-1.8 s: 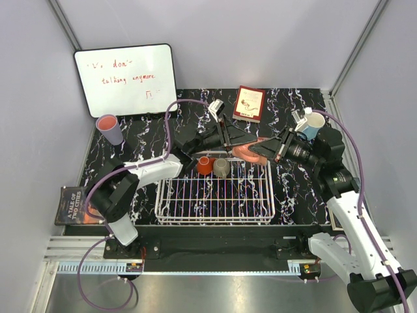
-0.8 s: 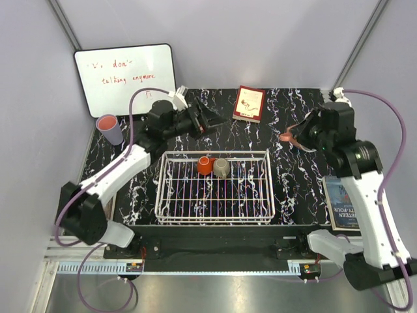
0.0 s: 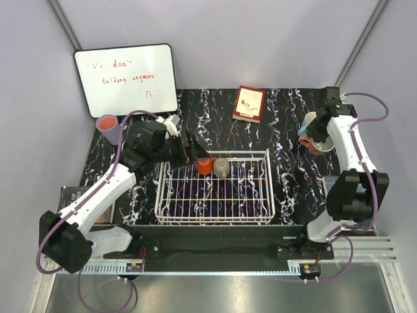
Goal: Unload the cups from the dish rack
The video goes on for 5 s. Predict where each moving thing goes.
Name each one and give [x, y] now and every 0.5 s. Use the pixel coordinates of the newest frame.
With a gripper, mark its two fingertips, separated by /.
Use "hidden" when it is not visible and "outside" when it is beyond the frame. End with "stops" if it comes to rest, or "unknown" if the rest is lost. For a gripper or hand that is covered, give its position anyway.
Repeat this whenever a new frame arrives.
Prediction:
small orange cup: [205, 166] [205, 166] [205, 166] [205, 166] [205, 166] [205, 166] [205, 166] [204, 166] [204, 165] [209, 147] [215, 138]
robot's left gripper: [195, 162]/[210, 156] [193, 165]/[209, 160] [193, 166]/[210, 160] [193, 166]/[210, 160] [192, 165]/[209, 160] [183, 166]/[203, 164] [193, 160]/[214, 159] [194, 164]/[214, 164] [199, 165]/[213, 165] [205, 142]/[216, 140] [219, 141]/[220, 138]
robot's right gripper: [312, 138]/[313, 139] [308, 139]/[309, 140] [306, 142]/[308, 143] [302, 138]/[308, 143] [302, 110]/[315, 125] [264, 124]/[279, 135] [252, 156]/[267, 163] [249, 158]/[265, 164] [249, 158]/[265, 165] [241, 155]/[255, 160] [231, 149]/[240, 151]

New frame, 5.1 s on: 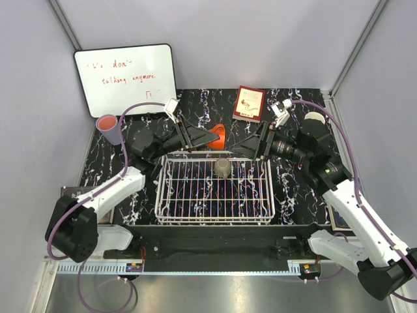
small orange cup: [216, 137] [219, 141] [224, 142] [228, 143] [229, 145] [230, 148] [218, 103] [224, 123] [229, 134] stops
robot's left gripper: [220, 139]/[219, 136] [225, 142]/[222, 140] [232, 147]/[229, 144] [234, 144]/[230, 141] [231, 141]/[228, 138] [213, 126]/[214, 119] [175, 154]/[189, 145] [162, 174]/[179, 166] [167, 174]/[183, 166] stops
robot's right gripper: [230, 148]/[238, 149] [223, 148]/[230, 148] [220, 148]/[223, 148] [223, 148]/[223, 148] [224, 147]/[224, 147] [229, 154]/[229, 154] [211, 101]/[212, 101] [217, 128]/[218, 128] [223, 135]/[224, 135] [223, 136]/[228, 136] [218, 121]/[234, 122]

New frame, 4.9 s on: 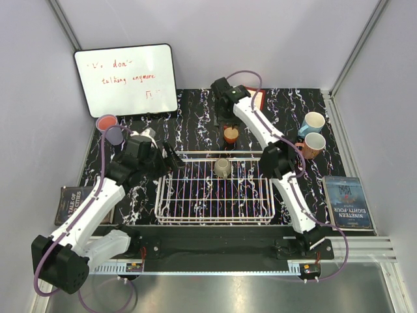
small grey cup: [223, 168] [223, 168] [223, 168] [223, 168] [223, 168] [218, 142] [222, 143] [224, 144] [231, 144] [236, 145] [245, 152]
robot's left gripper: [169, 172]/[185, 165] [194, 170]/[214, 170] [216, 164]/[236, 166] [218, 167]/[234, 169] [218, 166]/[232, 168] [214, 142]/[224, 139] [223, 146]/[223, 142] [228, 146]/[224, 142] [234, 144]/[229, 140] [240, 147]/[236, 142] [227, 134]/[225, 128]
robot's right gripper: [219, 127]/[232, 127] [239, 105]/[262, 108] [253, 144]/[275, 146] [251, 148]/[273, 150] [250, 148]/[272, 149] [249, 146]/[270, 147] [238, 149]/[253, 148] [232, 150]/[240, 147] [229, 149]/[233, 148] [229, 149]/[230, 149] [238, 155]/[239, 155]

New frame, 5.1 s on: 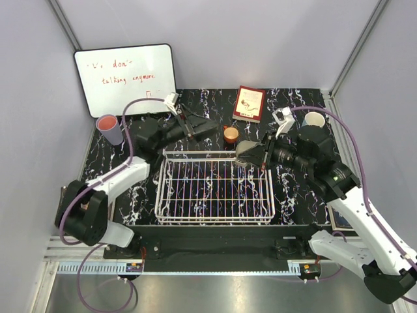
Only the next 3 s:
small grey cup: [246, 153] [259, 124] [257, 121] [251, 131] stops
robot's left gripper: [219, 130]/[219, 123] [179, 158]/[194, 151] [163, 167]/[181, 162] [165, 168]/[183, 164] [166, 167]/[185, 164] stops
robot's right gripper: [240, 155]/[241, 155] [254, 127]/[255, 128] [250, 123]/[251, 123] [245, 131]/[246, 131] [244, 134]/[247, 135] [238, 112]/[257, 116] [260, 125]/[285, 129]

